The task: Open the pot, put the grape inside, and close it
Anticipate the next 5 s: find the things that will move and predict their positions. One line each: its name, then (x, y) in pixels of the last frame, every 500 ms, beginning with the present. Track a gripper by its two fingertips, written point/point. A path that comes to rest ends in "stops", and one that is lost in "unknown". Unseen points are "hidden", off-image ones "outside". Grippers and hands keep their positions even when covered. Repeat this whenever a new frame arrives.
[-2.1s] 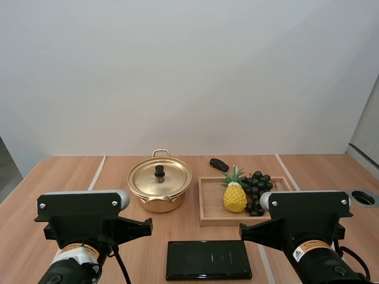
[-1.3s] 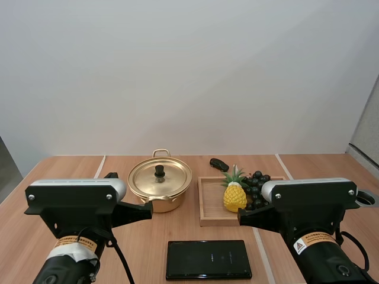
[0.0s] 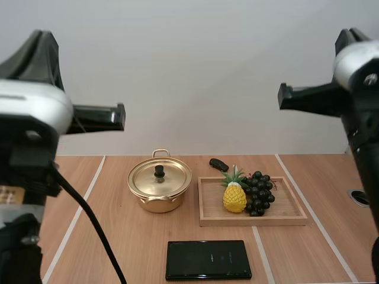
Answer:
robot's left gripper: (49, 41)/(49, 41) outside (105, 3)/(105, 3) (131, 97)/(131, 97) (134, 119)/(134, 119) (117, 118)/(146, 122) (123, 126)/(152, 133) (143, 138)/(168, 144) (146, 149)/(169, 155) (148, 160)/(170, 166) (149, 163)/(170, 169)
robot's right gripper: (347, 40)/(347, 40) outside (289, 73)/(289, 73) (278, 113)/(278, 113) (276, 144)/(276, 144) (263, 144)/(290, 144) (263, 144)/(297, 144) stops

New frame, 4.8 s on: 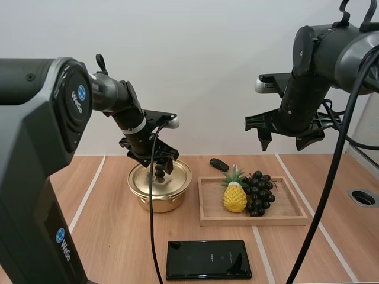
gold pot lid with black knob: (160, 176) (159, 173) (158, 170) (154, 117) (141, 57) hidden hidden hidden hidden hidden hidden
robot's left gripper: (149, 163)/(170, 169) (157, 166)/(165, 168) (156, 158)/(165, 160) (152, 105)/(162, 107) (123, 19)/(137, 23) outside outside outside stops
robot's right gripper: (263, 144)/(297, 144) (263, 144)/(297, 144) (263, 144)/(297, 144) (263, 144)/(297, 144) (262, 140)/(295, 140) (261, 136)/(293, 135) (255, 164)/(285, 164) (250, 171)/(279, 171) (248, 175)/(275, 174) (247, 177)/(273, 177) (246, 189)/(271, 188)

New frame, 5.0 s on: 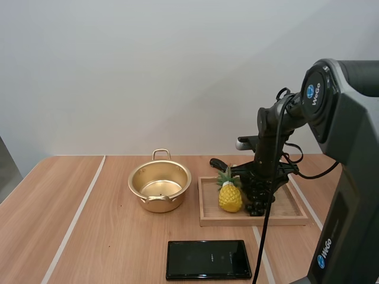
bunch of dark grapes: (258, 193) (259, 181) (266, 148) (281, 82) (281, 53) (238, 79) (194, 105) (163, 135) (160, 159) (161, 170) (165, 177)
robot's right gripper: (246, 189)/(271, 188) (252, 187)/(266, 187) (259, 133)/(273, 133) (275, 64)/(293, 64) (283, 29)/(302, 28) (210, 58)/(224, 52) (188, 84)/(196, 76) (150, 138)/(157, 129) (150, 154)/(159, 144) (149, 168)/(157, 159) (162, 176)/(168, 167)

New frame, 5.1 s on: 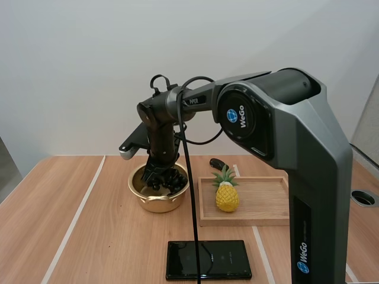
bunch of dark grapes: (166, 178) (162, 183) stops
robot's right gripper: (162, 178)/(168, 169) (155, 184)/(162, 175) (156, 189)/(162, 180) (154, 189)/(164, 178) (151, 191)/(167, 174) (147, 174)/(164, 157) (149, 135)/(168, 117) (193, 63)/(221, 51) (245, 16)/(282, 10) (282, 3)/(300, 1) outside

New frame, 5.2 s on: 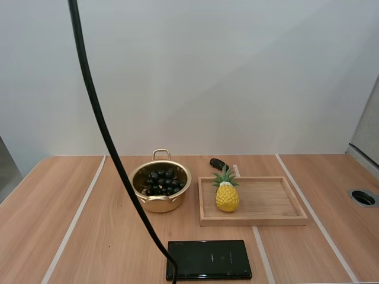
gold pot lid with black knob: hidden hidden (130, 71) (135, 124) (145, 153) (151, 161) (155, 167) (157, 169) (159, 171) (159, 174) (159, 176)
robot's left gripper: outside outside (124, 52)/(139, 54) (131, 112)/(144, 115) (144, 137)/(155, 139) (148, 148)/(158, 150) (152, 154)/(162, 155) (154, 159)/(163, 160) (155, 158)/(164, 159) (153, 165)/(163, 167) (155, 165)/(164, 167)

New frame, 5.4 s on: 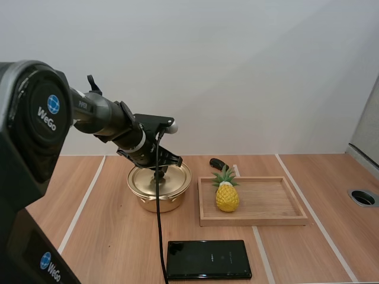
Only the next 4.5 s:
robot's left gripper: (155, 167)/(165, 169) (156, 168)/(165, 169) (149, 163)/(172, 168) (148, 145)/(172, 149) (153, 114)/(165, 118) (146, 20)/(146, 20) outside outside outside outside

